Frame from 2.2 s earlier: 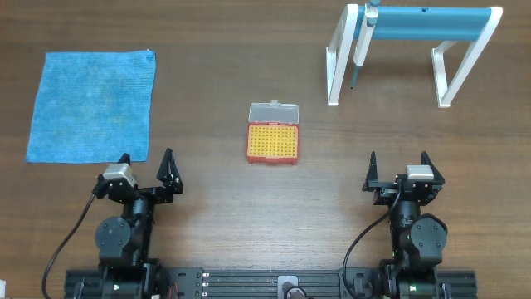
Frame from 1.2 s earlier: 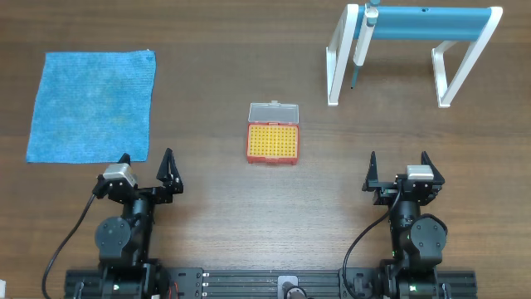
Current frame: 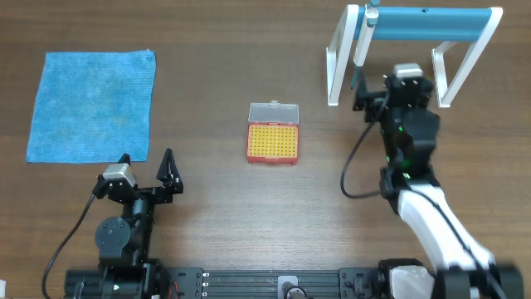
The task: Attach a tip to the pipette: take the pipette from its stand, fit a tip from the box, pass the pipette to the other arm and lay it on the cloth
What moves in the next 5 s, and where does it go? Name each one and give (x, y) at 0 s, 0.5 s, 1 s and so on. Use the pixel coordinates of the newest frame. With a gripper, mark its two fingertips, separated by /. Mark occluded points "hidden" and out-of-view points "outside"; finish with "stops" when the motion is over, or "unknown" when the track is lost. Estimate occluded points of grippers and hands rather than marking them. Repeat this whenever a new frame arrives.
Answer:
white and blue pipette: (365, 37) (365, 37) (365, 37) (369, 37) (376, 36) (383, 35) (382, 34) (357, 41) (285, 76) (275, 100) (270, 106)
robot's right gripper: (360, 68)/(405, 65) (353, 51)/(395, 50) (357, 49)/(399, 51) (356, 46)/(397, 47) (375, 45)/(379, 45) (373, 43)/(377, 43) (371, 41)/(375, 41) (360, 43)/(365, 43) (270, 86)/(273, 84) (265, 121)/(268, 118) (254, 107)/(257, 104)

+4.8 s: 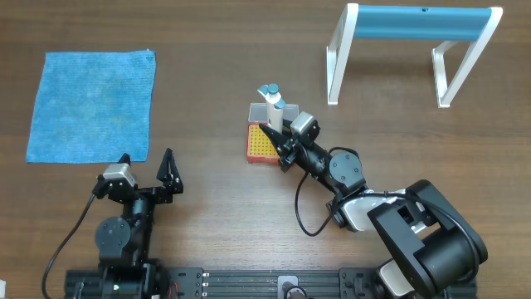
white and blue pipette: (274, 111) (264, 97) (262, 96) (263, 95) (262, 94) (262, 93) (264, 96) (265, 99) (263, 82) (258, 101) (257, 113)
yellow pipette tip: (268, 136) hidden hidden hidden hidden hidden hidden hidden hidden hidden (280, 194)
robot's right gripper: (263, 120)/(266, 117) (255, 106)/(258, 103) (254, 106)/(256, 103) (254, 106)/(257, 103) (255, 106)/(258, 103) (254, 105)/(257, 102) (256, 108)/(259, 106) (257, 109)/(260, 106) (254, 90)/(257, 87) (263, 144)/(267, 141) (250, 135)/(254, 134)

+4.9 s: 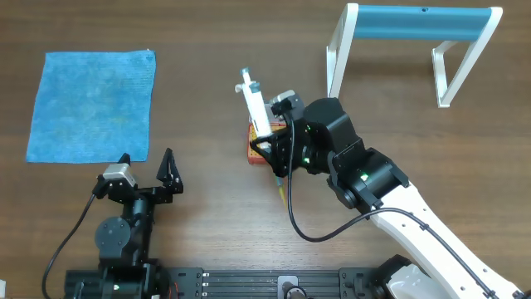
white and blue pipette: (258, 116) (255, 100) (255, 100) (256, 100) (256, 100) (254, 97) (242, 100) (180, 113) (86, 83) (76, 85) (88, 96)
yellow pipette tip: (283, 196) (269, 184) (267, 184) (266, 184) (265, 184) (265, 181) (257, 178) (234, 181) hidden hidden hidden
robot's left gripper: (127, 150)/(167, 146) (146, 140)/(145, 141) (183, 101)/(182, 97) (255, 82)/(249, 88) (275, 95)/(268, 108) (270, 93)/(268, 98) (255, 77)/(255, 79) (166, 96)/(170, 92) (53, 68)/(60, 66) (81, 77)/(88, 77) (87, 85)/(95, 85)
robot's right gripper: (254, 141)/(257, 140) (245, 125)/(249, 123) (245, 125)/(248, 124) (245, 125)/(248, 123) (245, 125)/(248, 124) (242, 123)/(246, 122) (243, 128)/(268, 121) (287, 129)/(314, 120) (273, 105)/(299, 107) (272, 102)/(298, 107) (272, 100)/(297, 105)

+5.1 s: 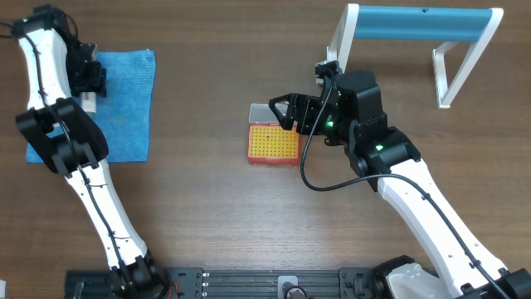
robot's left gripper: (79, 88)/(104, 87) (20, 65)/(71, 60) (75, 183)/(130, 175) (117, 253)/(178, 260) (118, 251)/(178, 258) (104, 138)/(154, 143) (121, 146)/(165, 145) (127, 148)/(172, 149) stops
robot's right gripper: (272, 100)/(297, 105) (291, 80)/(323, 76) (366, 153)/(409, 144) (379, 203)/(421, 196) (378, 206)/(420, 199) (378, 206)/(420, 199) (378, 206)/(420, 199) (378, 206)/(420, 199) (380, 200)/(423, 193) (381, 149)/(421, 147) (367, 155)/(405, 150)

